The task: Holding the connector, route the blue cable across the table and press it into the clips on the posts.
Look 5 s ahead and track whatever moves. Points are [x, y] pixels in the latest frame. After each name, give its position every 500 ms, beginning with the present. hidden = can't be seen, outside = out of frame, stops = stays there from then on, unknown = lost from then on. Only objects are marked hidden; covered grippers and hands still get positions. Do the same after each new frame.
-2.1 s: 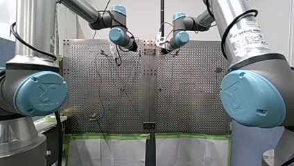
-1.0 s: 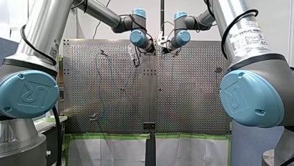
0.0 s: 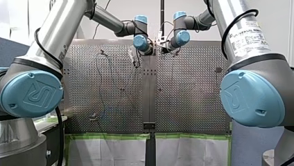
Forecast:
robot's left gripper: [150, 51] [151, 54] [148, 55] [147, 61] [150, 70] [150, 88] [151, 88] [152, 89] [152, 90] [155, 90] [154, 89]
robot's right gripper: [163, 50] [163, 50] [163, 51] [162, 57] [165, 69] [171, 78] [173, 83] [173, 89] [172, 86] [169, 84] [171, 87]

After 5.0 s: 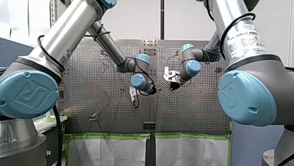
robot's left gripper: [154, 89] [154, 87] [154, 88] [154, 89] [153, 93] [152, 92] [152, 94] [153, 90] [162, 91] [171, 88] [171, 88]
robot's right gripper: [171, 87] [176, 90] [178, 89] [179, 89] [181, 89] [182, 85] [181, 85] [183, 85] stops

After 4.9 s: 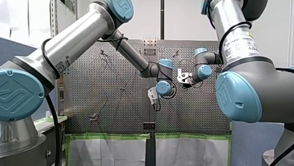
blue cable with connector: [123, 84] [124, 83] [124, 83] [124, 83] [124, 83] [124, 83] [126, 82] [128, 82] [130, 83] [133, 84] [135, 85]
robot's left gripper: [170, 90] [172, 85] [171, 87] [169, 86] [169, 87] [169, 86] [170, 80] [168, 67] [170, 61] stops
robot's right gripper: [184, 85] [184, 82] [183, 81] [182, 78] [179, 77] [179, 76] [180, 66] [182, 54] [183, 43] [184, 45] [187, 48]

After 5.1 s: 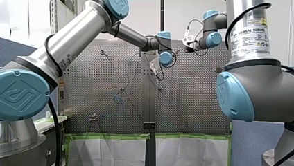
robot's left gripper: [169, 59] [164, 57] [166, 59] [167, 61] [170, 52] [165, 42] [161, 51] [159, 64] [156, 71] [153, 77] [149, 83]

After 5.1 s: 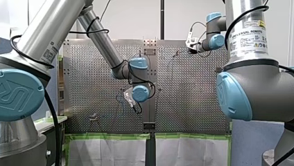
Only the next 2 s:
robot's left gripper: [148, 84] [144, 88] stops

